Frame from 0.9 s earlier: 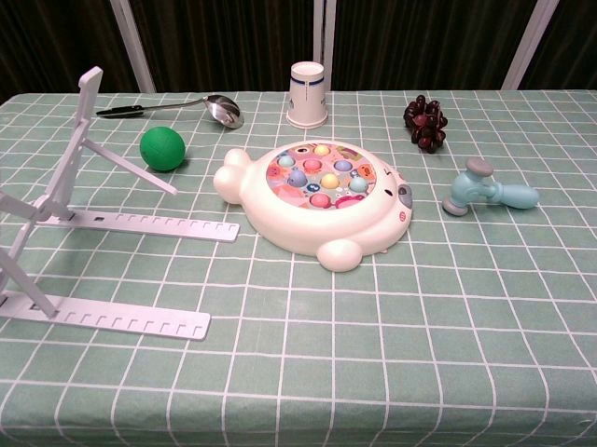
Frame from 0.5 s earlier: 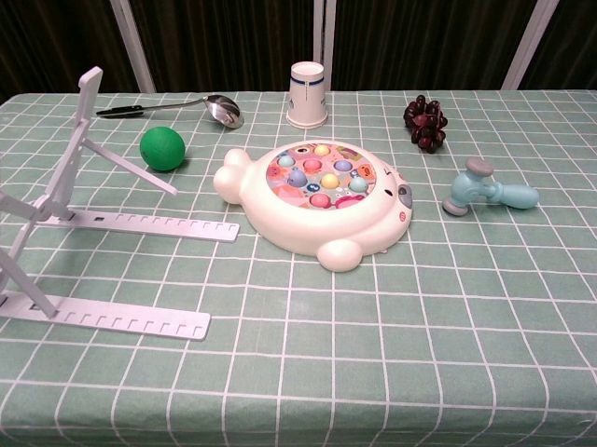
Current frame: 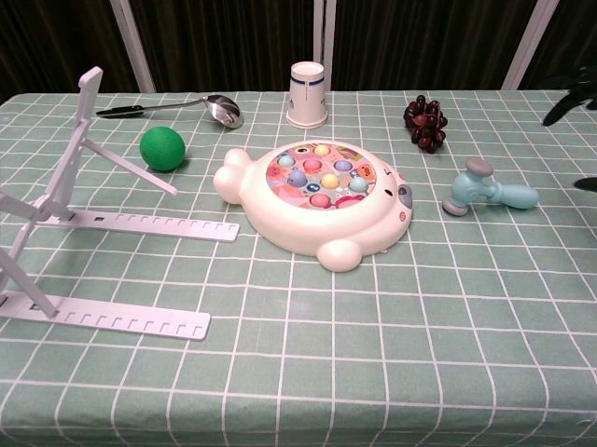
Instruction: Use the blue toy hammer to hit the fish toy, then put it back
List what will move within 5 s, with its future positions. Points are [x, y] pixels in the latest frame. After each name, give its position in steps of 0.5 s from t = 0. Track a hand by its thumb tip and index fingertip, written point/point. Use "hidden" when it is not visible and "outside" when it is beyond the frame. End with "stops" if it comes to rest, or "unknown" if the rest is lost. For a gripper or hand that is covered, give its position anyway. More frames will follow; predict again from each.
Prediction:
blue toy hammer: [487, 190] [487, 190] [487, 190] [487, 190] [486, 189] [490, 169] [450, 128] [405, 148] [381, 142] [365, 132] [339, 145]
right robot hand: [574, 184]/[544, 124] [507, 193]/[491, 160] [491, 200]/[484, 178] [487, 198]/[485, 181] [483, 197]/[484, 181] [484, 178]/[486, 163] [446, 137]/[446, 121] [400, 155]/[398, 139] [374, 150]/[372, 133] [357, 142]/[357, 125] [333, 155]/[332, 138]

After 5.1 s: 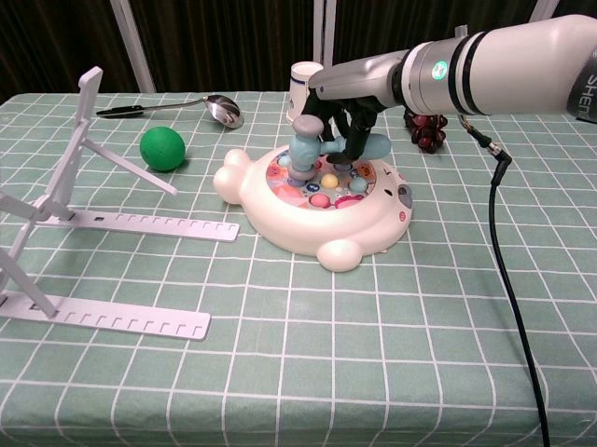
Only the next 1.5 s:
blue toy hammer: [333, 148] [410, 122] [491, 157] [491, 186]
right robot hand: [327, 158]/[326, 142] [401, 134]/[403, 116] [481, 168]/[484, 150] [482, 196]/[485, 179]

